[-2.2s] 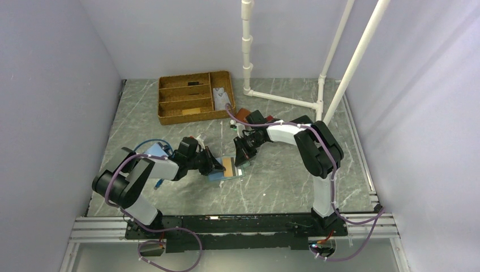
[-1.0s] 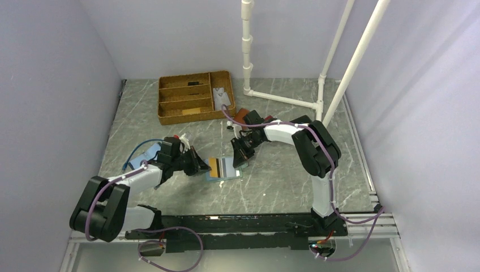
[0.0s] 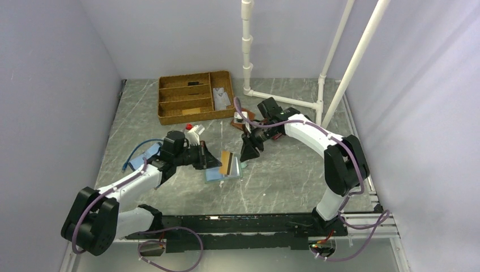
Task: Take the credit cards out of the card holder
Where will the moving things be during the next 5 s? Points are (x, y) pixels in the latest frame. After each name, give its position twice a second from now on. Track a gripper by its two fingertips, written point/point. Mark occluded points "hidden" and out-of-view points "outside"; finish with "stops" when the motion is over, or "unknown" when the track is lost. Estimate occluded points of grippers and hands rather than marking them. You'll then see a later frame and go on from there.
orange card with black stripe: (227, 163) (234, 166) (238, 167) (238, 167) (237, 166) (239, 161) (241, 156) (238, 155) (234, 154) (220, 146) (199, 118)
left gripper: (223, 164)/(221, 165) (230, 166)/(228, 167) (233, 166)/(232, 168) (235, 164)/(232, 166) (231, 156)/(227, 162) (224, 145)/(220, 155) (227, 142)/(225, 157) (235, 148)/(232, 160) (233, 153)/(232, 155) (221, 147)/(219, 148) (199, 119)/(198, 120)
right gripper: (240, 161)/(245, 161) (243, 160)/(248, 160) (243, 163)/(247, 163) (242, 165)/(245, 165) (242, 163)/(244, 164) (243, 159)/(246, 160) (244, 154)/(247, 155) (242, 154)/(244, 156) (239, 153)/(240, 157) (242, 155)/(242, 171) (243, 155)/(244, 170)

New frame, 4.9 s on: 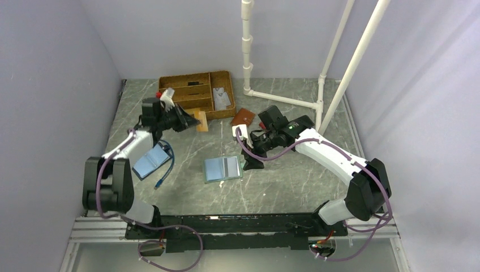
orange card with black stripe: (201, 121) (188, 99) (186, 101) (190, 104) (191, 105) (192, 105) (193, 106) (194, 107) stops
left gripper: (201, 122)/(199, 123) (188, 100)/(185, 101) (185, 102)/(183, 103) (190, 104)/(187, 106) (194, 111)/(191, 114) (198, 118)/(195, 121) (203, 125)/(199, 128) (207, 132)/(203, 135) (211, 139)/(207, 143) (215, 146)/(211, 150) (219, 153)/(215, 157)
right gripper: (243, 155)/(244, 170) (243, 155)/(244, 170) (243, 155)/(244, 170) (243, 155)/(244, 170) (242, 156)/(243, 169) (242, 157)/(243, 169) (241, 159)/(242, 168) (240, 160)/(242, 168) (240, 161)/(242, 168) stops

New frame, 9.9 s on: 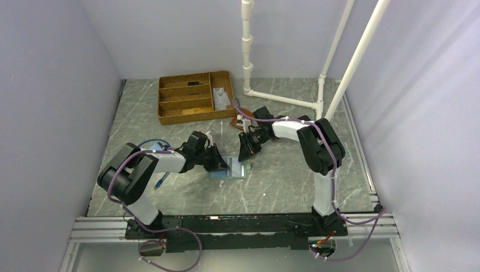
silver card: (237, 168) (234, 168) (232, 168) (231, 169) (231, 170) (231, 170) (231, 170) (231, 170) (231, 170) (229, 168) (227, 168)
right gripper: (239, 160)/(241, 161) (235, 162)/(238, 163) (234, 163)/(236, 164) (236, 161)/(238, 162) (235, 163)/(238, 163) (235, 164)/(237, 164) (234, 165)/(236, 166) (233, 167)/(236, 167) (234, 168)/(236, 168) (228, 166)/(230, 167) (224, 164)/(226, 164)

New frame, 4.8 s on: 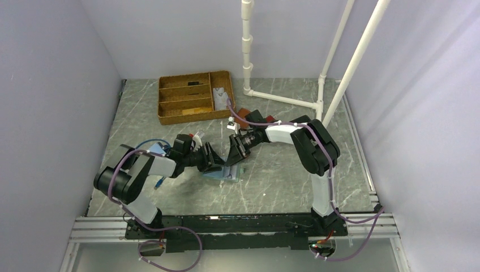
green card holder with blue sleeves: (223, 169) (220, 170) (217, 171) (216, 171) (216, 171) (216, 171) (217, 170) (218, 167) (218, 161) (220, 159) (216, 161)
silver card: (228, 168) (225, 168) (221, 170) (218, 169) (214, 169) (212, 169) (213, 169) (215, 165) (216, 160) (217, 157) (223, 156)
left gripper: (226, 163)/(221, 169) (223, 164)/(217, 171) (222, 168)/(214, 174) (221, 168)/(214, 175) (218, 169)/(212, 174) (212, 169)/(210, 172) (210, 165)/(209, 168) (212, 162)/(211, 164) (215, 158)/(213, 159) (214, 156)/(212, 157) (209, 158)/(208, 160)
right gripper: (226, 165)/(228, 165) (222, 163)/(225, 164) (221, 161)/(223, 162) (217, 161)/(219, 162) (216, 162)/(219, 163) (219, 162)/(222, 164) (221, 163)/(224, 165) (221, 163)/(224, 165) (221, 161)/(224, 164) (221, 161)/(223, 162) (226, 159)/(228, 161)

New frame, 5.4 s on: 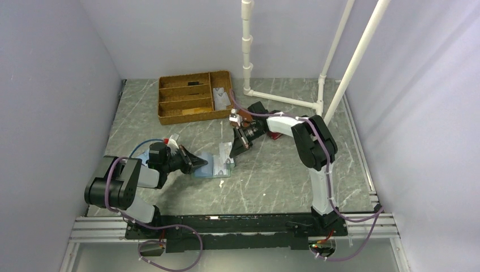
green card holder with blue sleeves: (211, 165) (206, 167) (208, 169) (208, 169) (209, 168) (213, 168) (220, 168) (224, 168) (226, 169) stops
silver card: (226, 153) (226, 106) (223, 99) stops
left gripper: (208, 162)/(206, 164) (206, 162)/(204, 164) (205, 164)/(204, 166) (205, 164)/(203, 166) (206, 163)/(204, 166) (210, 163)/(209, 165) (218, 162)/(216, 165) (223, 163)/(221, 165) (225, 164)/(224, 166) stops
right gripper: (229, 156)/(231, 158) (228, 111)/(230, 112) (225, 103)/(228, 104) (224, 100)/(227, 103) (224, 104)/(229, 106) (235, 130)/(243, 130) (245, 145)/(255, 145) (248, 146)/(259, 146) (249, 149)/(260, 149) (250, 151)/(262, 151) (252, 155)/(263, 154)

